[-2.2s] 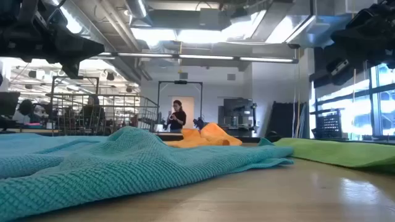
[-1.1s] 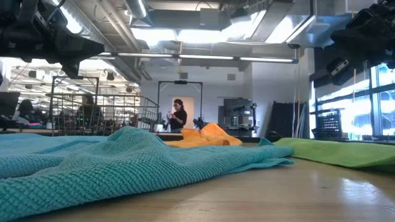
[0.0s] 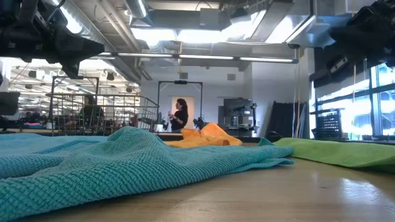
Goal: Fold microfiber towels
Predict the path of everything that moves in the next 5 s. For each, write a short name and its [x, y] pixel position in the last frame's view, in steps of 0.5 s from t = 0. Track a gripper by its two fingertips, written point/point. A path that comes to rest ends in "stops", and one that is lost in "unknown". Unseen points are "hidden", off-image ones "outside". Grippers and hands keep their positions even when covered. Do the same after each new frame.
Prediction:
green microfiber towel: [344, 152] [344, 152] [344, 152] [344, 152] [344, 152] [344, 152] [344, 152] [346, 152] [353, 149] stops
robot's left gripper: [104, 50]/[104, 49] [107, 57]/[107, 56] [97, 9]/[97, 8] outside outside outside outside outside outside outside outside
robot's right gripper: [331, 30]/[329, 32] [293, 1]/[293, 2] outside/[226, 1] [200, 1]/[200, 2] [205, 57]/[209, 63] [232, 80]/[236, 90] [328, 131]/[332, 136] [346, 157]/[346, 162] [332, 135]/[335, 129] [231, 75]/[234, 83] [220, 128]/[213, 130]

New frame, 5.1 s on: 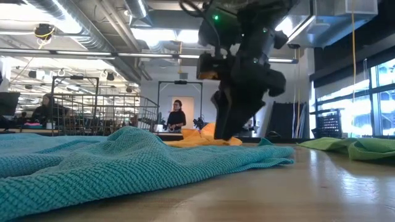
teal microfiber towel: [120, 169] [120, 168] [116, 162] [99, 143] [46, 80] [44, 83] [44, 109] [45, 114] [46, 120] [47, 125] [47, 125]
orange microfiber towel: [205, 138] [205, 138] [200, 135] [181, 127] [114, 110] [105, 110] [108, 126] [112, 128] [116, 130] [120, 132] [120, 132]
light blue microfiber towel: [44, 152] [44, 152] [44, 152] [46, 153] [54, 152] stops
robot's right gripper: [224, 139]/[216, 139] [225, 155]/[218, 154] [225, 165]/[225, 163] [129, 68]/[129, 69] outside outside/[62, 2] [84, 19]/[95, 39] [186, 79]/[186, 88] [269, 94]/[269, 101] [348, 94]/[355, 106] [334, 134]/[351, 140]

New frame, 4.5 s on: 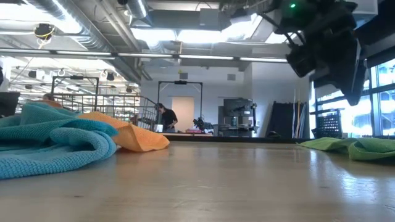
green microfiber towel: [354, 147] [354, 148] [354, 148] [322, 141] [252, 128] [217, 124] [227, 125] [246, 127] [264, 128] [276, 144] [276, 144]
robot's right gripper: [348, 94]/[355, 106] [334, 134]/[351, 140] [361, 146]/[370, 148] [336, 121]/[337, 121] [205, 72]/[205, 72] [187, 49]/[187, 49] [198, 45]/[198, 45] [208, 18]/[208, 18] [292, 75]/[292, 76] [260, 77]/[262, 86] [178, 101]/[188, 106]

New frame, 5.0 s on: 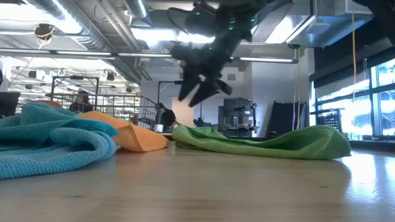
green microfiber towel: [276, 144] [276, 144] [275, 143] [267, 139] [270, 139] [270, 145] [270, 146] [270, 146] [270, 146] [274, 146] [284, 148]
robot's right gripper: [178, 101]/[188, 106] [172, 128]/[183, 131] [185, 133]/[185, 133] [222, 102]/[222, 102] [268, 115]/[268, 115] [266, 112]/[269, 111] [223, 84]/[228, 88] [217, 136]/[220, 139] [222, 124]/[223, 130] [201, 146]/[202, 148] [215, 106]/[215, 115]

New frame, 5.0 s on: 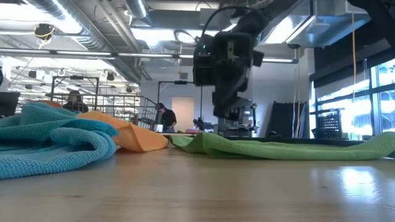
green microfiber towel: [284, 148] [284, 148] [284, 148] [288, 149] [293, 149] [297, 150] [300, 150] [303, 150] stops
robot's left gripper: outside outside [160, 31]/[160, 30] [183, 81]/[183, 80] [179, 122]/[179, 122] [178, 124]/[179, 123] [167, 115]/[168, 114] [145, 56]/[146, 55] [130, 19]/[131, 18] [124, 19]/[125, 18] [124, 18]/[124, 17]
robot's right gripper: [215, 106]/[215, 115] [190, 123]/[193, 125] [246, 141]/[246, 143] [249, 131]/[249, 135] [253, 144]/[252, 147] [306, 150]/[303, 152] [226, 126]/[227, 128] [207, 120]/[212, 124] [214, 141]/[221, 141] [231, 128]/[235, 128] [247, 124]/[248, 125]

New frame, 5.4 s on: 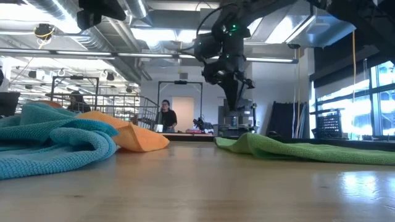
green microfiber towel: [306, 150] [306, 150] [307, 150] [307, 150] [308, 150] [309, 149] [305, 148] [296, 148] stops
robot's left gripper: [124, 19]/[124, 18] [124, 19]/[124, 18] [124, 19]/[124, 18] [124, 19]/[124, 18] [121, 13]/[121, 11] [120, 10]/[120, 9] [120, 10]/[120, 9] [119, 10]/[119, 9] [118, 8]/[119, 7] outside outside
robot's right gripper: [233, 111]/[233, 111] [207, 132]/[215, 137] [232, 139]/[236, 139] [225, 121]/[226, 121] [220, 138]/[227, 139] [244, 135]/[245, 136] [229, 120]/[229, 120] [208, 119]/[216, 122] [196, 117]/[205, 119] [208, 118]/[213, 122] [216, 129]/[220, 132]

